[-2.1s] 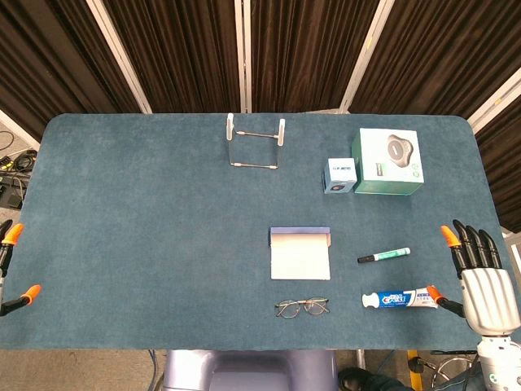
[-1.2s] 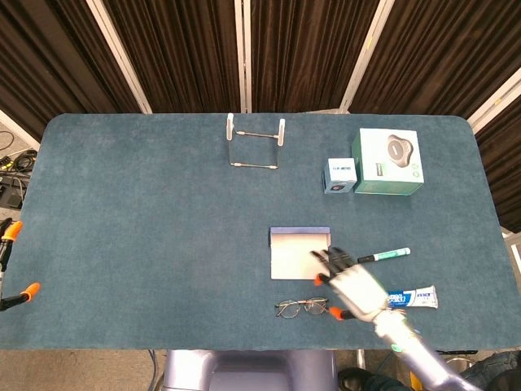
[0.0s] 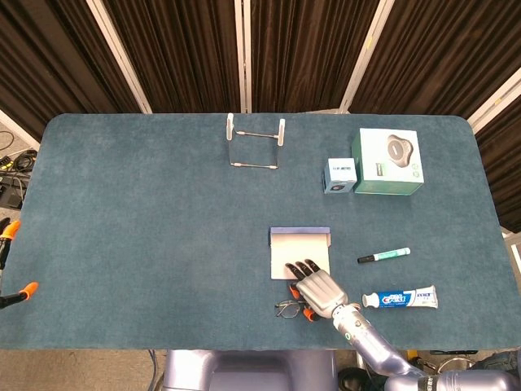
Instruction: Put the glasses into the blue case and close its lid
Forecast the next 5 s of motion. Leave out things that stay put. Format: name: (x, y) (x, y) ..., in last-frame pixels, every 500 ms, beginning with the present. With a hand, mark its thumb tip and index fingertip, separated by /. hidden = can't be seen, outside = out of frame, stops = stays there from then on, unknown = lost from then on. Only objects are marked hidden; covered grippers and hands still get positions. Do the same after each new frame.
wire-framed glasses: (302, 307) (302, 307) (305, 304) (297, 290) (290, 262) (294, 247) (299, 249) (299, 249) (299, 249) (302, 243) (305, 242)
right robot hand: (305, 310)/(296, 296) (308, 307)/(304, 300) (309, 303)/(307, 299) (303, 290)/(301, 286) (296, 265)/(294, 260) (299, 249)/(298, 245) (302, 258)/(292, 222) (296, 259)/(284, 224) (296, 252)/(284, 219) (300, 241)/(292, 207) (305, 247)/(290, 204)

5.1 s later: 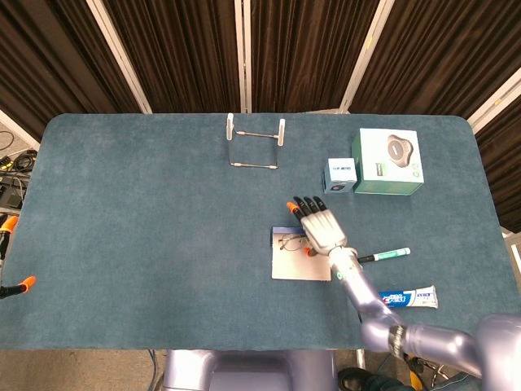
wire-framed glasses: (305, 242) (305, 242) (305, 242) (305, 242) (305, 242) (304, 241) (303, 238) (300, 233) (299, 238) (296, 260) (293, 275)
blue glasses case: (302, 253) (302, 253) (302, 253) (302, 253) (302, 253) (301, 252) (299, 247) (297, 239) (297, 241) (295, 262) (292, 276)
right robot hand: (306, 250)/(288, 204) (314, 282)/(293, 243) (313, 284)/(297, 256) (311, 283)/(296, 256) (310, 282)/(296, 255) (309, 280)/(296, 256) (309, 274)/(298, 254) (306, 262)/(298, 248) (306, 260)/(300, 248) (310, 271)/(303, 260) (307, 282)/(296, 271)

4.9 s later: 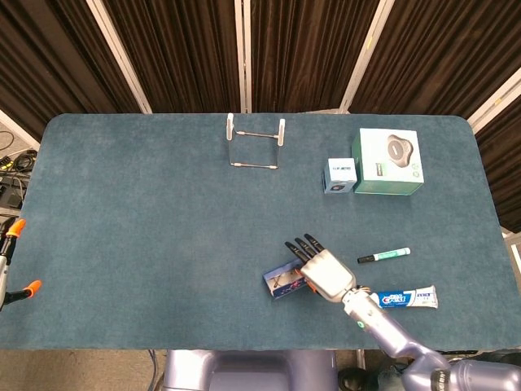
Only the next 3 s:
right robot hand: (308, 281)/(298, 271) (304, 283)/(290, 268) (300, 280)/(282, 258) (298, 282)/(270, 246) (304, 292)/(272, 253) (304, 292)/(278, 264) (307, 289)/(279, 254)

